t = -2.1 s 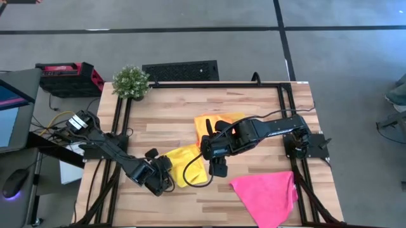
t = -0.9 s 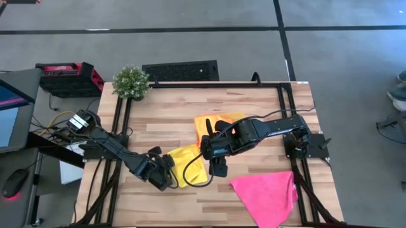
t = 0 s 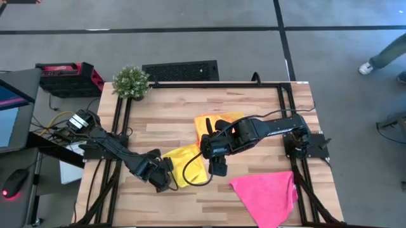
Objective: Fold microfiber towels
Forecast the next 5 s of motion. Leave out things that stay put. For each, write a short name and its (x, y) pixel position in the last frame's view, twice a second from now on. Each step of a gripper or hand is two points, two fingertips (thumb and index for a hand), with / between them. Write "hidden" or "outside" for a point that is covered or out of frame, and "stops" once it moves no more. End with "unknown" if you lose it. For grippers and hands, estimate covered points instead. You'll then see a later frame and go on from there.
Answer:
robot's left gripper: (166, 170)/(167, 172) (168, 166)/(169, 172) (166, 174)/(167, 180) (166, 176)/(168, 182) (169, 175)/(171, 180) (164, 175)/(166, 181) (163, 177)/(163, 177) (166, 165)/(166, 165) (175, 153)/(175, 153) (178, 150)/(178, 152) (177, 145)/(178, 151)

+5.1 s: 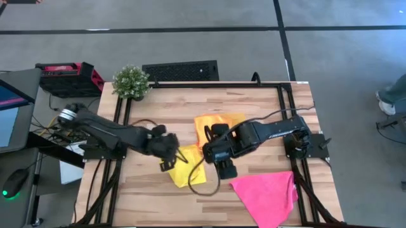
yellow microfiber towel: (186, 165) (185, 165) (185, 165) (185, 165) (186, 165) (188, 165) (190, 165) (201, 149) (212, 132) stops
human hand on the left: outside outside (402, 15)/(398, 17) outside outside outside outside outside outside outside (211, 12)/(209, 16)
robot's left gripper: (173, 147)/(174, 152) (162, 163)/(163, 169) (157, 170)/(159, 176) stops
robot's right gripper: (216, 160)/(214, 147) (204, 184)/(198, 173) (187, 174)/(182, 164) (187, 171)/(183, 161) (188, 170)/(186, 164) (189, 167)/(189, 167) (190, 166)/(190, 166) (197, 151)/(197, 151) (206, 127)/(206, 127) (210, 129)/(211, 129) (211, 133)/(212, 129)

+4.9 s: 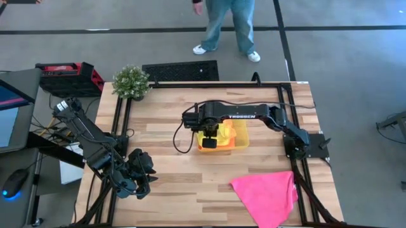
human hand on the left: (201, 12)/(199, 16) (241, 16)/(238, 19) (245, 30)/(242, 34) (246, 46)/(242, 50) (255, 49)/(251, 53) (261, 49)/(258, 53) outside outside outside outside outside
robot's left gripper: (156, 173)/(157, 178) (155, 174)/(157, 179) (155, 174)/(157, 179) (155, 174)/(157, 179) (155, 173)/(157, 179) (155, 173)/(157, 179) (155, 173)/(157, 179) (163, 175)/(164, 181) (179, 176)/(180, 182) (179, 180)/(179, 186) (176, 185)/(176, 191)
robot's right gripper: (211, 132)/(212, 129) (214, 136)/(215, 126) (198, 125)/(200, 115) (206, 132)/(207, 122) (209, 127)/(211, 117) (210, 139)/(211, 129) (212, 139)/(214, 130) (216, 147)/(217, 136) (247, 182)/(247, 170) (244, 200)/(247, 190) (243, 193)/(247, 184)

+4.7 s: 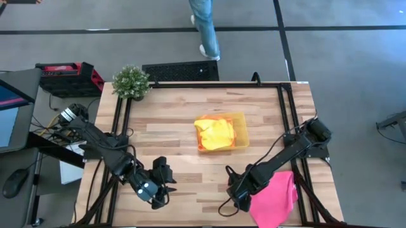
pink microfiber towel: (267, 196) (267, 196) (258, 194) (247, 189) (247, 189) (247, 189) (247, 189) (246, 189) (240, 188) (235, 188) (232, 187)
robot's left gripper: (177, 183)/(177, 189) (176, 184)/(176, 191) (176, 184)/(176, 190) (178, 182)/(178, 188) (197, 178)/(197, 184) (209, 176)/(209, 182) (209, 177)/(209, 182) (208, 176)/(208, 176) (206, 176)/(206, 176) (201, 174)/(201, 174) (199, 183)/(199, 183)
robot's right gripper: (242, 198)/(245, 188) (242, 192)/(245, 183) (230, 190)/(232, 180) (214, 186)/(215, 177) (224, 191)/(226, 180) (231, 195)/(232, 184) (233, 196)/(234, 184) (233, 196)/(234, 185) (231, 201)/(234, 190) (210, 197)/(215, 188) (202, 190)/(208, 182)

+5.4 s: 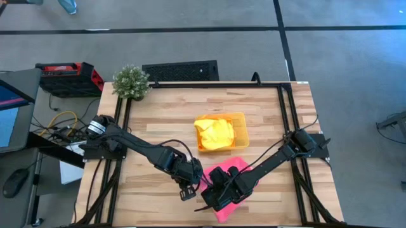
pink microfiber towel: (227, 187) (224, 185) (224, 185) (224, 185) (224, 184) (224, 184) (223, 184) (218, 180) (216, 178) (214, 175) (207, 172)
robot's left gripper: (191, 184)/(191, 184) (188, 178)/(188, 178) (187, 178)/(187, 178) (187, 178)/(187, 178) (187, 178)/(187, 178) (187, 178)/(187, 178) (187, 178)/(187, 178) (184, 177)/(184, 177) (183, 176)/(183, 176) (178, 173)/(178, 173) (172, 170)/(172, 170)
robot's right gripper: (207, 186)/(214, 179) (215, 215)/(218, 206) (216, 225)/(215, 215) (218, 222)/(218, 214) (218, 214)/(218, 211) (216, 217)/(216, 213) (220, 215)/(220, 207) (219, 209)/(219, 204) (218, 205)/(218, 205) (221, 203)/(221, 203) (227, 192)/(227, 192)

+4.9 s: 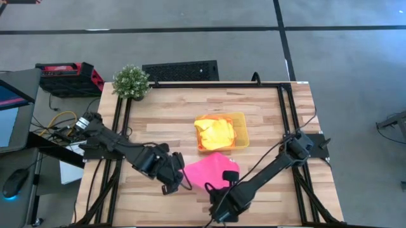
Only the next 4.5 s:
pink microfiber towel: (211, 173) (193, 169) (189, 173) (188, 178) (188, 184) stops
robot's left gripper: (174, 170)/(174, 170) (167, 163)/(167, 163) (153, 147)/(153, 147) (148, 161)/(148, 161) (147, 193)/(147, 193) (150, 197)/(150, 197) (152, 189)/(152, 189) (153, 184)/(153, 184) (152, 177)/(154, 180) (154, 198)/(153, 203)
robot's right gripper: (226, 195)/(226, 195) (218, 175)/(218, 175) (211, 148)/(211, 148) (214, 164)/(214, 164) (215, 195)/(215, 195) (217, 199)/(217, 199) (218, 189)/(218, 189) (213, 180)/(213, 179) (211, 179)/(213, 173) (214, 188)/(216, 179)

